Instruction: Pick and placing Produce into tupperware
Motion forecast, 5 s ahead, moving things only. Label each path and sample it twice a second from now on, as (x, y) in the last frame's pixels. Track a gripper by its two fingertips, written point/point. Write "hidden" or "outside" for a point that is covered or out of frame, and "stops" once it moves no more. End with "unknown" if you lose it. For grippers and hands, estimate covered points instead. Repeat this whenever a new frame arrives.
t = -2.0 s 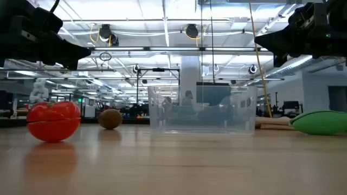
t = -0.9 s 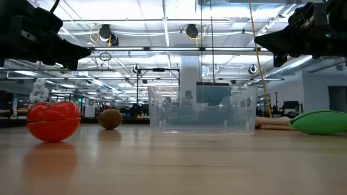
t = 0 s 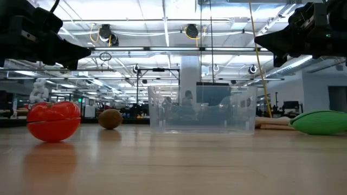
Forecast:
robot's left gripper: (90, 52)/(89, 51) (90, 52)/(89, 51) (90, 52)/(89, 51) (90, 51)/(89, 51) (91, 42)/(90, 41) (97, 46)/(96, 45) (93, 50)/(92, 49) (94, 47)/(93, 46) (96, 43)/(95, 43) (98, 42)/(97, 41) (110, 47)/(109, 47)
robot's right gripper: (256, 44)/(256, 44) (256, 44)/(256, 44) (256, 44)/(256, 44) (256, 43)/(256, 43) (257, 39)/(257, 39) (257, 36)/(257, 36) (253, 47)/(253, 47) stops

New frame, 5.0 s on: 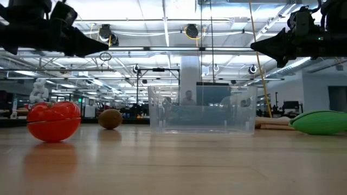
robot's left gripper: (110, 47)/(109, 47) (123, 53)/(123, 53) (134, 54)/(133, 54) (145, 58)/(144, 58) (147, 54)/(147, 54) (146, 60)/(146, 60) (139, 66)/(138, 66) (138, 82)/(138, 82) (139, 79)/(138, 79) (133, 82)/(131, 82) (117, 98)/(115, 98)

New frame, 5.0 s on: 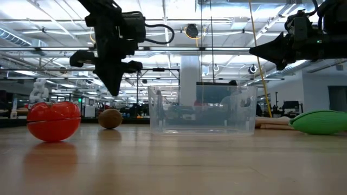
robot's left gripper: (117, 98)/(115, 98) (121, 95)/(120, 95) (121, 95)/(120, 95) (120, 95)/(118, 95) (125, 95)/(113, 95) (127, 95)/(110, 94) (122, 112)/(103, 112) (123, 114)/(102, 114) (124, 115)/(103, 114) (122, 119)/(102, 118) (122, 126)/(102, 127)

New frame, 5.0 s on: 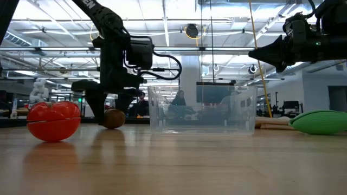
brown kiwi: (113, 119) (112, 119) (111, 118) (118, 104) (125, 91) (129, 76) (133, 60) (136, 50) (136, 46) (138, 43) (148, 40)
robot's left gripper: (122, 126)/(102, 127) (121, 126)/(103, 127) (118, 124)/(102, 125) (124, 110)/(109, 110) (132, 98)/(119, 97) (134, 88)/(120, 86) (142, 69)/(129, 66) (142, 51)/(130, 48) (140, 49)/(130, 45) (144, 53)/(134, 50) (155, 48)/(145, 44)

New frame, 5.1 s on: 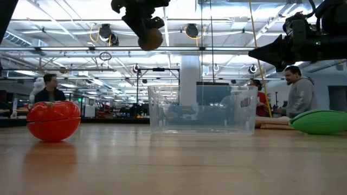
brown kiwi: (150, 40) (174, 38) (193, 35) (198, 51) (197, 57) (191, 72) (187, 81) (188, 81) (187, 87) (183, 99) (181, 107)
robot's left gripper: (157, 48)/(148, 44) (180, 46)/(172, 42) (199, 41)/(190, 37) (205, 58)/(196, 52) (203, 64)/(194, 57) (197, 83)/(186, 76) (193, 90)/(181, 85) (194, 90)/(183, 85) (192, 96)/(182, 91) (187, 113)/(176, 111) (189, 114)/(173, 114)

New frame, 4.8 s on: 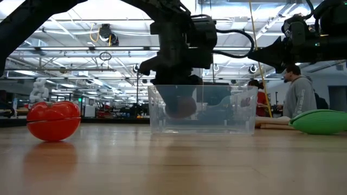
brown kiwi: (181, 107) (181, 106) (185, 98) (186, 100) (188, 106) (187, 113) (186, 118) (185, 118) (186, 117) stops
robot's left gripper: (187, 114)/(175, 113) (191, 113)/(177, 114) (189, 104)/(182, 101) (190, 107)/(187, 104) (190, 113)/(187, 111) (193, 117)/(187, 119) (190, 125)/(183, 127) (189, 125)/(183, 127) (190, 126)/(181, 128) (190, 120)/(182, 123) (191, 114)/(183, 117)

